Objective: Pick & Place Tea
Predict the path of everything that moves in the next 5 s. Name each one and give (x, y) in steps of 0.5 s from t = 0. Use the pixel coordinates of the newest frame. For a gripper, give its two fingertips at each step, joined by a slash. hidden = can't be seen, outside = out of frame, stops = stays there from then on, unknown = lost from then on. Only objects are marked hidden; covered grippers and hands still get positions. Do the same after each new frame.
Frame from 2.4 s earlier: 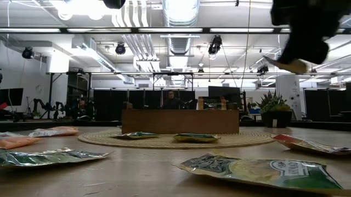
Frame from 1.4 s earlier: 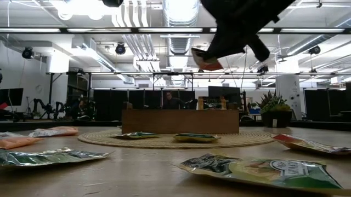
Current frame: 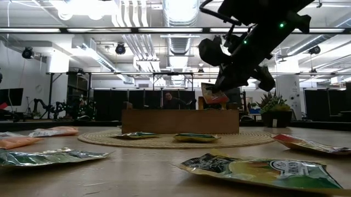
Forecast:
red and gold tea packet: (214, 94) (212, 97) (210, 100) (211, 105) (212, 107) (211, 108) (211, 110) stops
robot's right gripper: (214, 92)/(214, 92) (211, 93)/(211, 93) (209, 95)/(213, 97) (208, 94)/(215, 98) (205, 82)/(211, 85) (208, 86)/(213, 90) (211, 86)/(215, 90) (216, 72)/(219, 75) (237, 55)/(237, 55) (279, 19)/(279, 19) outside

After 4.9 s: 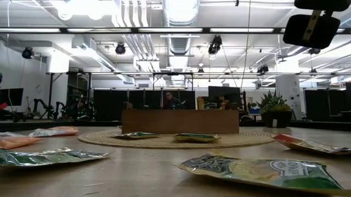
red and gold tea packet: (312, 145) (312, 145) (312, 145) (312, 145) (312, 145) (312, 145) (312, 145) (299, 145) (286, 144) (287, 144) (292, 144)
robot's right gripper: outside outside/(347, 15) (336, 51)/(292, 53) (328, 52)/(281, 46) (344, 93)/(292, 86) (341, 127)/(280, 118) outside/(295, 128) outside/(293, 157) (323, 158)/(323, 158) (315, 129)/(315, 129) (324, 107)/(284, 106)

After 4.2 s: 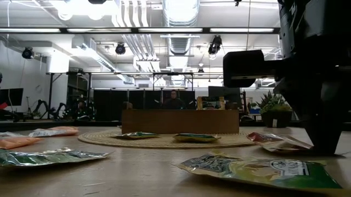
red and gold tea packet: (284, 143) (289, 144) (294, 144) (299, 145) (299, 145) (297, 146) (293, 136) (236, 37) (204, 30) (197, 22) (201, 3)
robot's right gripper: (323, 156)/(323, 156) (307, 106)/(302, 106) (328, 114)/(270, 111) (295, 128)/(249, 126) (289, 132)/(242, 128) (291, 153)/(257, 150) (269, 131)/(268, 131) (225, 43)/(225, 43) (204, 29)/(205, 29) (201, 22)/(202, 22) (202, 2)/(203, 2)

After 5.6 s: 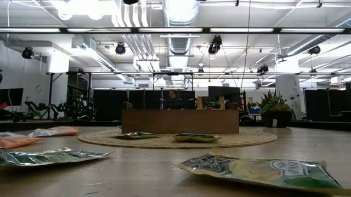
red and gold tea packet: hidden hidden hidden hidden hidden hidden hidden hidden hidden (199, 6) (203, 25)
robot's left gripper: outside outside outside outside outside outside outside outside outside (193, 2)/(193, 2) (199, 22)/(199, 22)

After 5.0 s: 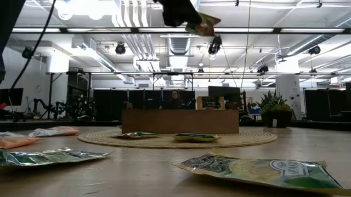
red and gold tea packet: (203, 25) (208, 48) (211, 72) (206, 61) (207, 36) (214, 5) (215, 1) (215, 0) (214, 0) hidden hidden
robot's left gripper: (199, 22)/(199, 22) (205, 45)/(205, 45) (207, 67)/(207, 67) (203, 70)/(203, 70) (205, 28)/(205, 28) (209, 1)/(209, 1) outside outside outside outside outside
robot's right gripper: outside outside outside outside outside outside outside/(224, 3) outside outside outside outside

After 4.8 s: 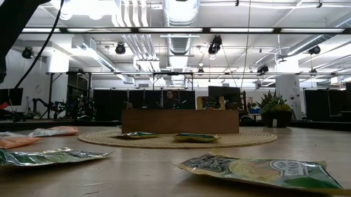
red and gold tea packet: hidden hidden hidden hidden hidden hidden hidden hidden (215, 45) (214, 75) (214, 86)
robot's left gripper: outside outside outside outside outside outside outside outside (202, 47)/(202, 47) (203, 69)/(203, 69) (201, 81)/(201, 81)

